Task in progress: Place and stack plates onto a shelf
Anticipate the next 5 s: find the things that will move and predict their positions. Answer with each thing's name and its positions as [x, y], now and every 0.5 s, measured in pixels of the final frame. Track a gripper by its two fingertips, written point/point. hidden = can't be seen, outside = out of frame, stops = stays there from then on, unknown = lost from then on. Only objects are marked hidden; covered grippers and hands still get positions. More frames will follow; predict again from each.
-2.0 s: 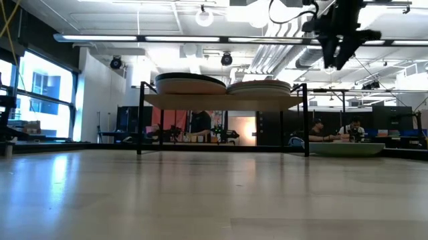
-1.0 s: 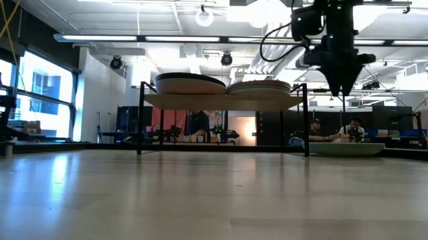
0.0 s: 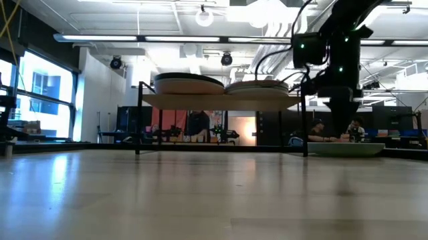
light green plate: [343, 149] [343, 149] [343, 149] [343, 149] [343, 149] [343, 149] [343, 149] [349, 147] [356, 141] [359, 129] [349, 110]
robot's right gripper: [338, 132]/[341, 131] [339, 138]/[342, 136] [354, 134]/[357, 131] [349, 130]/[349, 126] [350, 139]/[351, 135] [344, 145]/[345, 141] [346, 154]/[346, 149] [347, 153]/[347, 153] [356, 145]/[356, 145] [346, 127]/[346, 127] [331, 101]/[331, 101]

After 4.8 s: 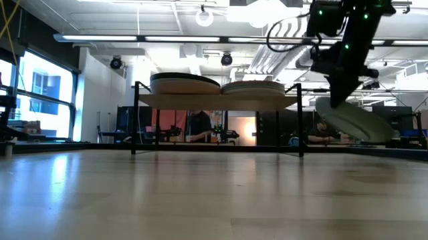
light green plate: [354, 120] [340, 94] [326, 68] [304, 56] [279, 47] [256, 49] [240, 45] [234, 41] [229, 37] stops
robot's left gripper: [157, 0]/outside [157, 0]/outside [156, 2]/outside [159, 10]/[164, 5] [174, 26]/[179, 22] [177, 35]/[182, 32] [177, 37]/[182, 34] [185, 40]/[190, 37] [187, 45]/[192, 42] [190, 49]/[194, 47] [192, 48]/[192, 48]
robot's right gripper: [334, 109]/[334, 109] [324, 86]/[324, 86] [313, 57]/[313, 57] [299, 42]/[299, 42] [291, 40]/[291, 40] [279, 47]/[279, 47] [263, 40]/[263, 40] [258, 37]/[258, 37] [257, 37]/[257, 37] stops

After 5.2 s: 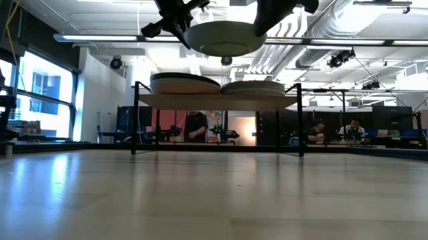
light green plate: [225, 39] [209, 50] [193, 61] [183, 69] [184, 73] stops
robot's left gripper: [191, 49]/[191, 49] [178, 57]/[178, 57] [161, 66]/[161, 66] [156, 76]/[156, 76] [157, 82]/[158, 81] [154, 82]/[159, 81] [153, 83]/[159, 81] [154, 76]/[160, 74] [153, 76]/[159, 74] [162, 80]/[168, 78] [167, 88]/[174, 86]
robot's right gripper: [257, 37]/[254, 35] [269, 16]/[266, 14] [279, 7]/[278, 6] stops

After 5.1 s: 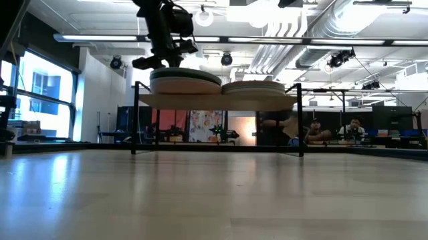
robot's left gripper: [169, 87]/[175, 85] [177, 76]/[182, 74] [190, 44]/[194, 41] [185, 12]/[188, 8] outside outside outside outside [136, 3]/outside [120, 25]/[115, 17] [105, 54]/[98, 48]
robot's right gripper: [281, 7]/[279, 8] [281, 7]/[279, 7] [281, 7]/[279, 7] outside [271, 1]/[270, 6] [271, 14]/[271, 19] [275, 8]/[274, 13] [288, 20]/[288, 26] [287, 20]/[287, 28] [281, 20]/[281, 27] [279, 19]/[280, 26]

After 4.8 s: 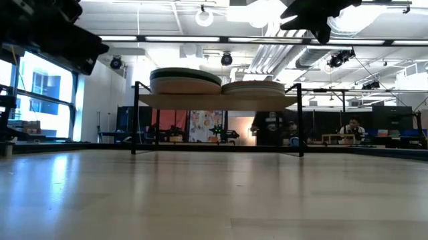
robot's left gripper: [108, 47]/[102, 41] [102, 62]/[95, 57] [103, 69]/[96, 65] [107, 72]/[102, 68] stops
robot's right gripper: [280, 19]/[281, 27] [279, 19]/[280, 27] [279, 19]/[280, 27] [280, 16]/[280, 24] [283, 25]/[283, 32] [308, 36]/[306, 43] [332, 46]/[327, 53] [343, 44]/[337, 51] [343, 53]/[337, 60] stops

